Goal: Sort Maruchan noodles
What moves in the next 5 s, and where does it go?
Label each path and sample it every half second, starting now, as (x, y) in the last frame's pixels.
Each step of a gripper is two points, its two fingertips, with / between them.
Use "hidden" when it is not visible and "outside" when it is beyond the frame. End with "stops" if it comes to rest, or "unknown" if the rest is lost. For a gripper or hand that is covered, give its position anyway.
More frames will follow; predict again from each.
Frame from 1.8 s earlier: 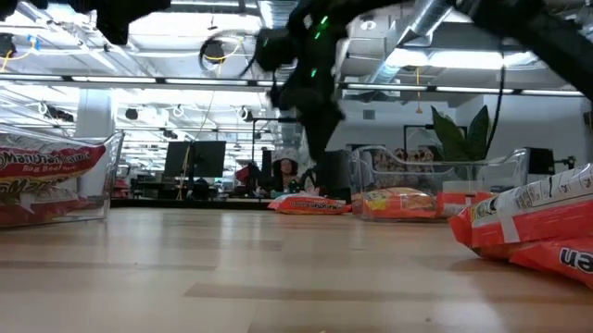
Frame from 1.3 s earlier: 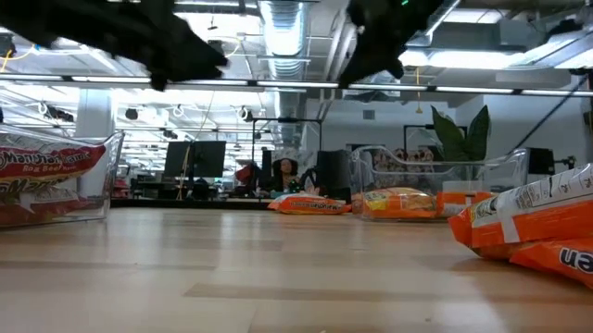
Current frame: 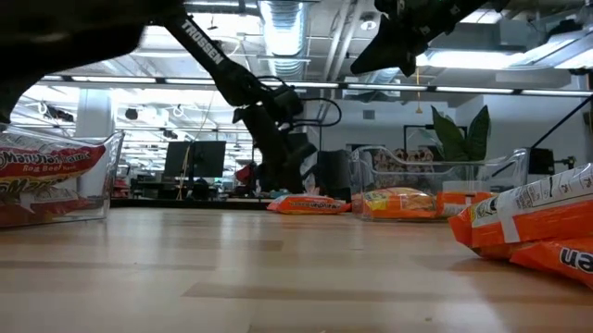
orange chicken ramen packet: (309, 204) (297, 207) (302, 213) (348, 219) (348, 219) (353, 209) (360, 192) (374, 141) (400, 39) (445, 120) (422, 182)
robot's left gripper: (297, 199)/(297, 199) (273, 210)/(273, 210) (279, 219)/(279, 219) (337, 142)/(337, 142) (277, 2)/(277, 2) outside outside outside outside outside (228, 2)/(228, 2)
robot's right gripper: (350, 68)/(350, 68) (350, 68)/(350, 69) (353, 70)/(353, 71) (350, 62)/(350, 63) (375, 64)/(368, 88) (392, 182)/(374, 199) (410, 266)/(390, 258) (403, 233)/(402, 232) (398, 76)/(398, 76) (452, 135)/(454, 134) (456, 149)/(459, 143)

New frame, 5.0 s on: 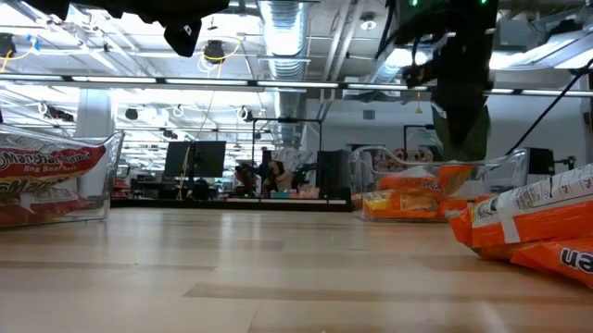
robot's right gripper: (456, 149)/(459, 143) (520, 87)/(510, 103) (579, 168)/(585, 164) (554, 207)/(571, 203) (565, 222)/(574, 219) (531, 189)/(531, 189) (429, 94)/(429, 94) outside outside outside outside

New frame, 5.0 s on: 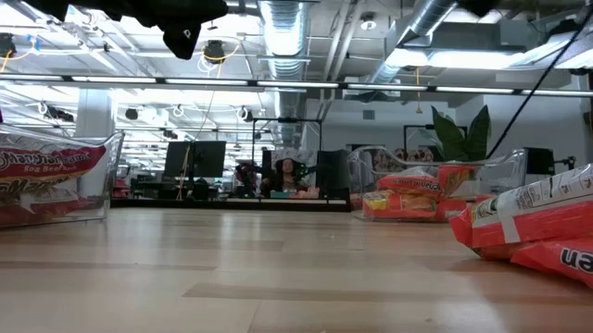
orange chicken ramen packet: (536, 212) (536, 212) (536, 212) (536, 212) (533, 211) (522, 210) (520, 210) (526, 223) (514, 220) stops
robot's left gripper: (227, 9)/(227, 9) (230, 14)/(230, 14) (224, 4)/(224, 4) outside outside outside outside outside stops
robot's right gripper: outside (539, 107)/(512, 122) outside outside outside outside/(574, 174) outside/(570, 178) outside/(548, 225) (556, 217)/(555, 217) (507, 90)/(507, 90) (556, 155)/(516, 150)

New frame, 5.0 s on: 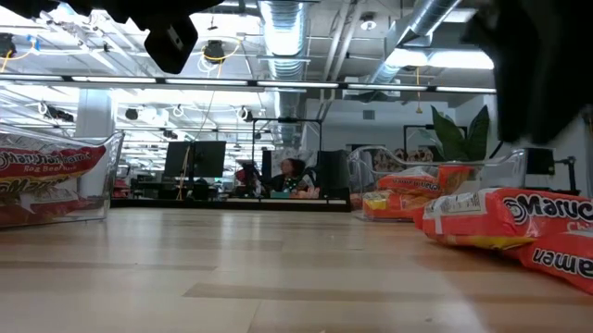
orange chicken ramen packet: (512, 218) (512, 218) (511, 223) (510, 222) (523, 165) (552, 48) hidden hidden hidden hidden hidden
orange chicken ramen packet: (568, 259) (568, 259) (568, 261) (568, 261) (568, 257) (567, 255) (567, 255) (567, 255) (567, 255) (567, 255) (570, 244)
robot's left gripper: outside outside outside outside outside (224, 0)/(224, 0) (224, 1)/(224, 1) (224, 1)/(224, 1) (224, 2)/(224, 2) (222, 8)/(222, 8) (222, 10)/(222, 10)
robot's right gripper: (545, 146)/(511, 143) (562, 128)/(521, 145) (537, 217)/(503, 209) (527, 242)/(526, 242) (470, 124)/(470, 124) outside outside outside outside outside outside

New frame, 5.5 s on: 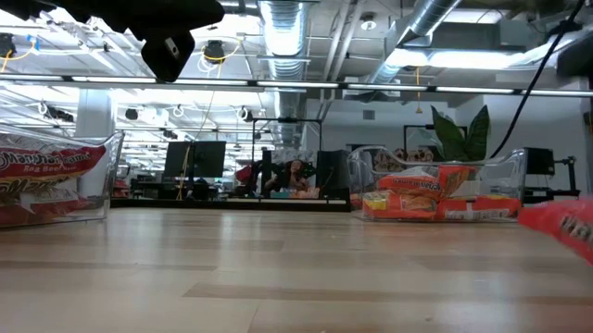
orange chicken ramen packet: (575, 226) (570, 142) (565, 59) hidden hidden hidden hidden hidden hidden hidden hidden
robot's left gripper: (221, 11)/(221, 11) (221, 12)/(221, 12) (221, 12)/(221, 12) (221, 12)/(221, 12) (223, 15)/(223, 15) (221, 13)/(221, 13) (215, 4)/(215, 4) (246, 48)/(246, 48) (185, 52)/(185, 52) (130, 44)/(130, 44) (111, 34)/(111, 34)
robot's right gripper: outside outside outside outside outside outside (498, 75)/(497, 75) (441, 61)/(440, 62) (448, 68)/(447, 68) (459, 68)/(458, 68) (481, 46)/(480, 47)

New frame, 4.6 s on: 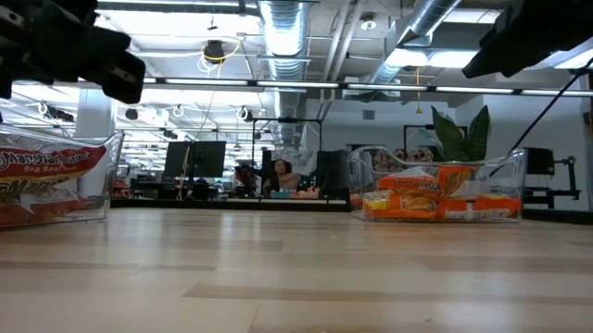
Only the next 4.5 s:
robot's left gripper: (126, 37)/(126, 37) (112, 36)/(112, 36) (122, 65)/(122, 65) (121, 71)/(121, 71) (120, 71)/(120, 71) (120, 71)/(120, 71) (120, 71)/(120, 71) (122, 68)/(122, 68) (133, 75)/(133, 75) (133, 76)/(133, 76)
robot's right gripper: (464, 69)/(463, 69) (484, 45)/(483, 46) (447, 65)/(446, 66) (473, 30)/(473, 30) (504, 71)/(503, 71) (480, 84)/(479, 84) (466, 98)/(464, 99) (467, 98)/(464, 100) (477, 69)/(474, 72) (477, 75)/(474, 78)

